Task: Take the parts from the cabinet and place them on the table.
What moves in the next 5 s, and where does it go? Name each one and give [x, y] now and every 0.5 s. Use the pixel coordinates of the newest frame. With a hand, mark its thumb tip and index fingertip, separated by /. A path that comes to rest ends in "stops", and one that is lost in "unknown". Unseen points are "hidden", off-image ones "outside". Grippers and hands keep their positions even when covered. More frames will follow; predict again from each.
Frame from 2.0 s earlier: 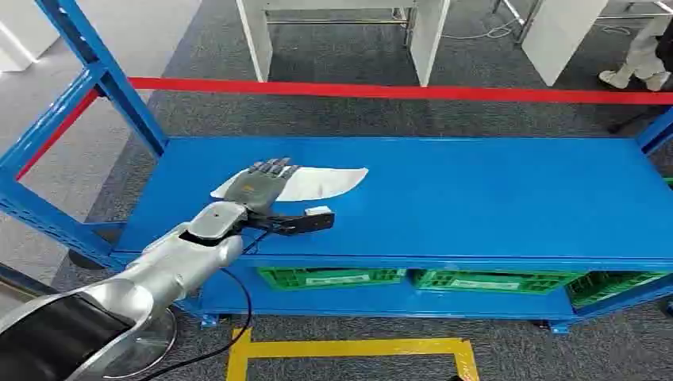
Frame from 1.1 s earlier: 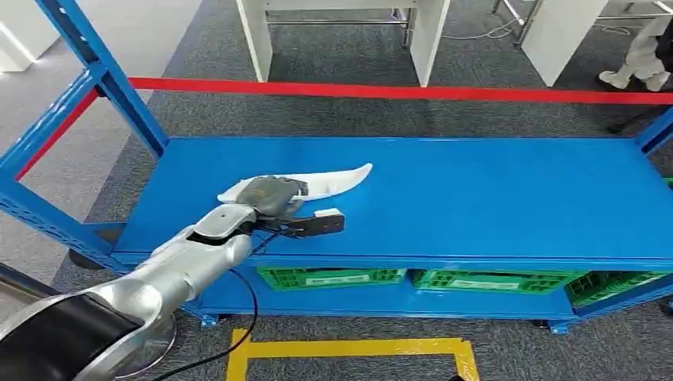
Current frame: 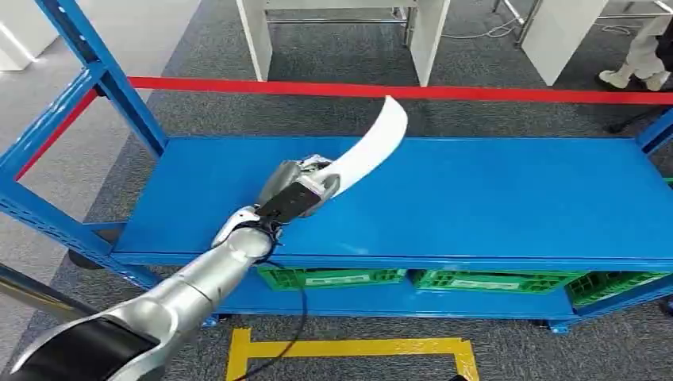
white curved mirror cover: [347, 161] [286, 97] [174, 127] [133, 151] [184, 163] [213, 170] [200, 172] [186, 174] [180, 177] [177, 179] [174, 175]
left robot hand: [336, 177]/[327, 164] [276, 138]/[256, 130] [184, 178]/[162, 172] [148, 207]/[121, 200] [183, 218]/[156, 206] [205, 226]/[181, 212] [198, 227]/[172, 214] [189, 229]/[162, 217] [184, 231]/[158, 220] stops

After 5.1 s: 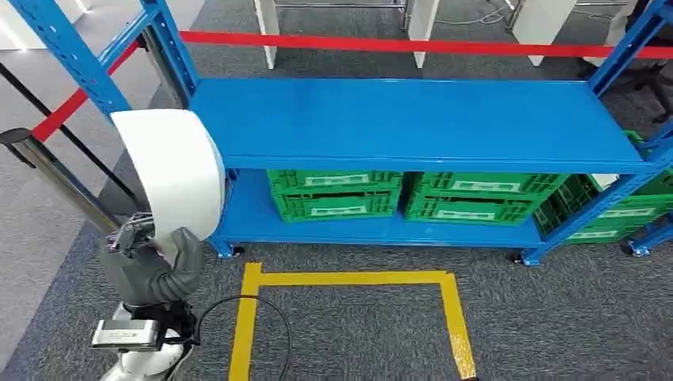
white curved mirror cover: [173, 175] [175, 176] [171, 173] [168, 174] [164, 175] [167, 176] [162, 174] [141, 170] [111, 169] [78, 169] [74, 167]
left robot hand: [180, 229]/[156, 219] [181, 231]/[157, 220] [180, 227]/[156, 218] [176, 228]/[152, 219] [172, 229]/[148, 220] [173, 231]/[149, 222] [170, 231]/[146, 221] [156, 230]/[128, 221] [133, 230]/[104, 223] [109, 231]/[80, 224] [107, 227]/[78, 223]

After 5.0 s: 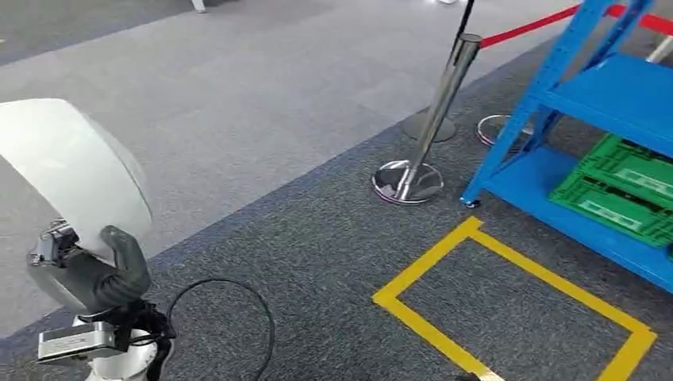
white curved mirror cover: [74, 167] [79, 168] [81, 166] [85, 169] [89, 170] [89, 169] [89, 168] [91, 168] [95, 170] [97, 170] [88, 172]
left robot hand: [107, 227]/[78, 223] [110, 229]/[79, 224] [116, 226]/[83, 222] [117, 229]/[84, 224] [120, 229]/[87, 224] [121, 228]/[88, 223] [122, 227]/[89, 222] [123, 227]/[91, 222] [125, 229]/[93, 224] [126, 229]/[95, 224] [120, 231]/[87, 225]

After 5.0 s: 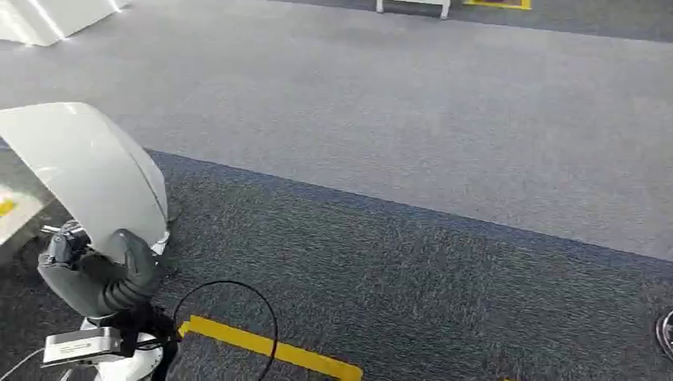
white curved mirror cover: [88, 172] [94, 169] [94, 169] [93, 168] [92, 169] [97, 168] [102, 171] [107, 171] [112, 172] [117, 173] [121, 176]
left robot hand: [120, 231]/[87, 225] [124, 229]/[91, 223] [123, 228]/[91, 223] [122, 227]/[90, 222] [122, 228]/[90, 223] [128, 228]/[95, 223] [130, 230]/[98, 224] [134, 230]/[102, 223] [138, 230]/[105, 223] [141, 231]/[108, 222] [142, 233]/[110, 224]

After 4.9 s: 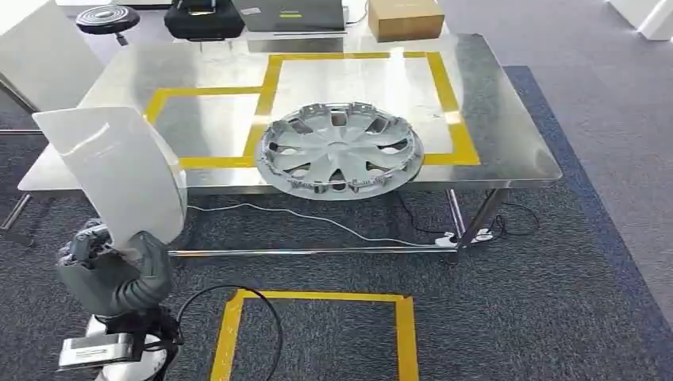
white curved mirror cover: [121, 176] [122, 175] [131, 175] [142, 176] [156, 180] [162, 188] [106, 189] [23, 174] [36, 162] [115, 160] [180, 172]
left robot hand: [142, 234]/[110, 224] [142, 232]/[110, 223] [148, 232]/[117, 223] [155, 232]/[125, 222] [161, 234]/[135, 223] [157, 236]/[136, 226] [98, 230]/[81, 223] [15, 210]/[1, 206] [34, 186]/[20, 178] [118, 176]/[113, 165] [182, 183]/[184, 168]

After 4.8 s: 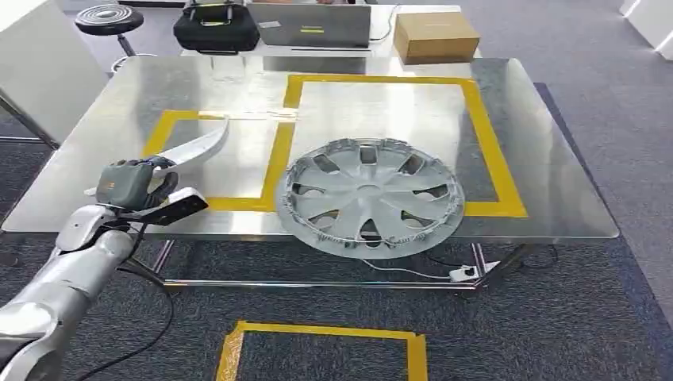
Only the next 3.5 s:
white curved mirror cover: [166, 164] [200, 184] [199, 183] [199, 181] [198, 181] [200, 175] [205, 166] [210, 156]
left robot hand: [172, 174]/[171, 162] [196, 198]/[203, 176] [162, 178]/[156, 158] [129, 158]/[109, 139] [74, 227]/[58, 165] [52, 267]/[39, 183] [55, 274]/[42, 190] [58, 281]/[45, 196]

